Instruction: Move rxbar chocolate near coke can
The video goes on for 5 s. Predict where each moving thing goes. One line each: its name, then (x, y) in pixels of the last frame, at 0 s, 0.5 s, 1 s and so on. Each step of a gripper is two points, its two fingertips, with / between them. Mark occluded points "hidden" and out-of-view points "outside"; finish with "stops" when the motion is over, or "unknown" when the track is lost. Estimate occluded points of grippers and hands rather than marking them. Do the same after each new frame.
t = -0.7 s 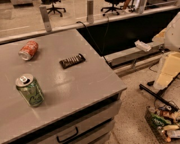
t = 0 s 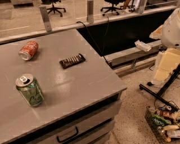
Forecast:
robot gripper with yellow fingers: (150, 37)/(156, 84) (131, 31)/(139, 74) (113, 26)/(123, 64) (98, 24)/(109, 58) (90, 29)/(101, 60) (83, 34)/(95, 62) (78, 38)/(92, 64) (75, 45)/(88, 66) (75, 52)/(83, 67) (74, 57)/(79, 65) (73, 56)/(78, 64)

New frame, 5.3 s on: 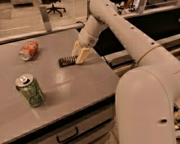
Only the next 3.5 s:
black chocolate rxbar: (71, 61) (70, 54) (67, 44) (61, 44) (54, 43) (50, 44) (46, 45) (48, 50)
robot gripper with yellow fingers: (73, 55)/(78, 63) (72, 49)/(77, 57) (70, 40)/(75, 48) (64, 39)/(67, 47) (58, 39)/(60, 47) (55, 40)/(57, 48) (51, 42)/(53, 50) (51, 43)/(52, 52)

